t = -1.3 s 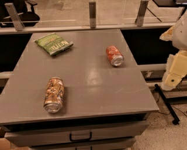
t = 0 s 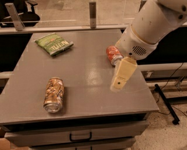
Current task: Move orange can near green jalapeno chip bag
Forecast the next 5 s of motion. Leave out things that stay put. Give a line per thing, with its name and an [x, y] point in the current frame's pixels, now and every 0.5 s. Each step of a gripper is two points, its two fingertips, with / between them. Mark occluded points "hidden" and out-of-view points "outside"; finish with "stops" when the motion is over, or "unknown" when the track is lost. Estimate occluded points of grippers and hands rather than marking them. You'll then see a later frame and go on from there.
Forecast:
orange patterned can: [54, 95] [54, 95] [54, 95] [54, 95] [52, 95] [48, 91] [47, 89] [48, 89] [48, 85] [52, 74] [65, 55]
robot gripper with yellow fingers: [115, 90]/[116, 45] [107, 92]/[110, 49] [83, 98]/[93, 57] [60, 100]/[78, 63] [40, 101]/[70, 67] [32, 99]/[71, 71] [28, 96]/[70, 74] [31, 92]/[64, 79] [35, 86]/[60, 80] [41, 75]/[63, 69] [54, 57]/[75, 49]

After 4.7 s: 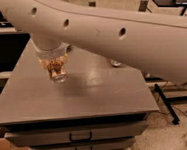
orange patterned can: [56, 67] [64, 55] [61, 53] [57, 49] [54, 44] [52, 41] [52, 40] [56, 41] [59, 43] [61, 45] [64, 47]
robot gripper with yellow fingers: [44, 68]/[66, 61] [53, 56]/[73, 48] [51, 54]/[69, 46] [47, 50]/[64, 42] [44, 45]/[59, 38] [42, 41]/[55, 35] [43, 39]/[56, 33] [47, 42]/[59, 34] [51, 44]/[61, 35] [53, 47]/[63, 36] [53, 51]/[63, 35]

